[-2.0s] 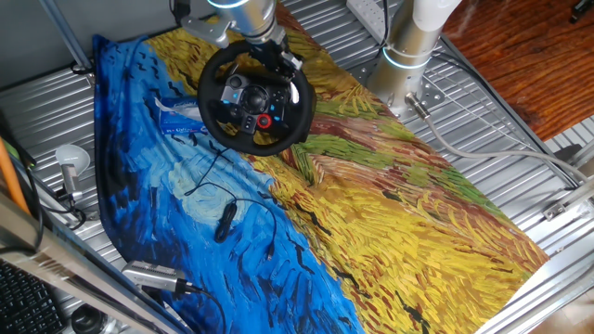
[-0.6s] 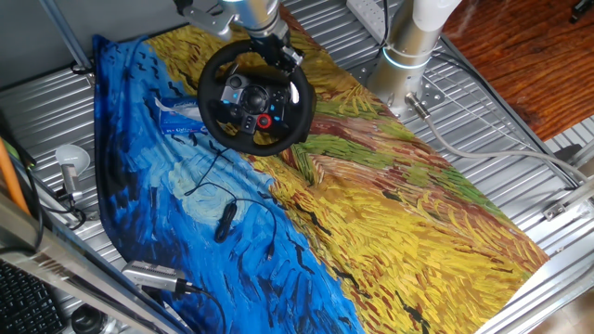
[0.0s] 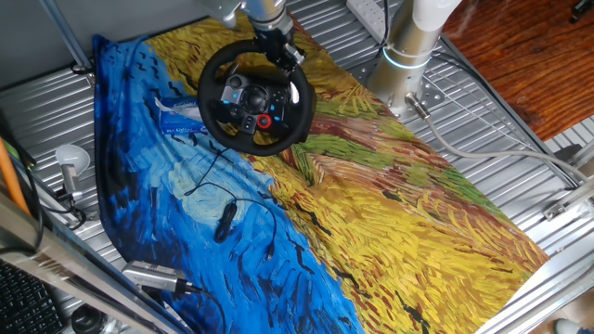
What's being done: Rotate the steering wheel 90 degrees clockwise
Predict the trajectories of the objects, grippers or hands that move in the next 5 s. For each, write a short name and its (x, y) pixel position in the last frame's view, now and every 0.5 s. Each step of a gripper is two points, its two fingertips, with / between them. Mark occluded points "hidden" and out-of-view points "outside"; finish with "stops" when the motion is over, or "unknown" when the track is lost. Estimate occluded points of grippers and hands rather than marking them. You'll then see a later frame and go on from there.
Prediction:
gripper: (285, 71)/(285, 71) (285, 72)/(285, 72) (285, 72)/(285, 72) (286, 72)/(286, 72) (282, 74)/(282, 74) (276, 75)/(269, 72) (260, 83)/(253, 80) (259, 83)/(252, 80) (259, 83)/(251, 81) (262, 85)/(247, 79) (262, 84)/(246, 78)

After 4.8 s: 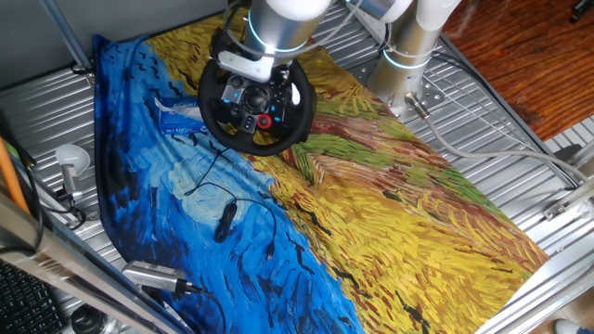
gripper: (262, 84)/(246, 78) (258, 83)/(249, 80) (242, 77)/(226, 73) (223, 76)/(207, 72) (215, 76)/(199, 72) stops

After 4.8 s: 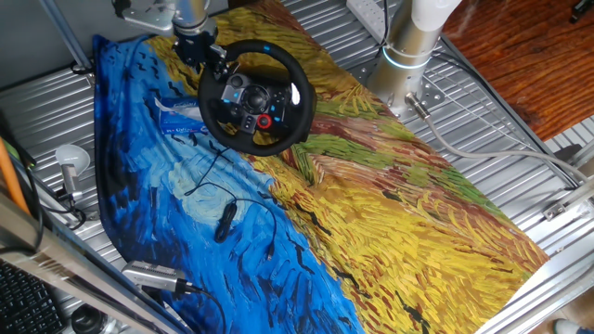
gripper: (215, 77)/(200, 73) (215, 77)/(201, 73) (215, 78)/(201, 72) (213, 77)/(203, 73) (213, 77)/(204, 72) (213, 76)/(204, 72) (213, 77)/(201, 71) (217, 75)/(196, 68) (220, 70)/(199, 70) (226, 71)/(202, 75) (237, 66)/(214, 70)

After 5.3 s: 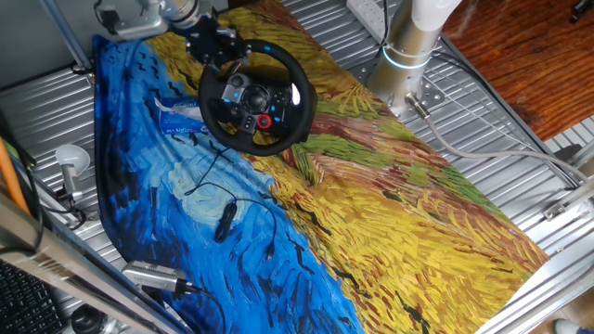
gripper: (244, 63)/(221, 68) (259, 62)/(238, 69) (269, 60)/(249, 71) (273, 55)/(255, 68) (274, 56)/(255, 68) (269, 58)/(250, 69) (271, 56)/(252, 69) (271, 56)/(252, 69) (285, 50)/(265, 63) stops

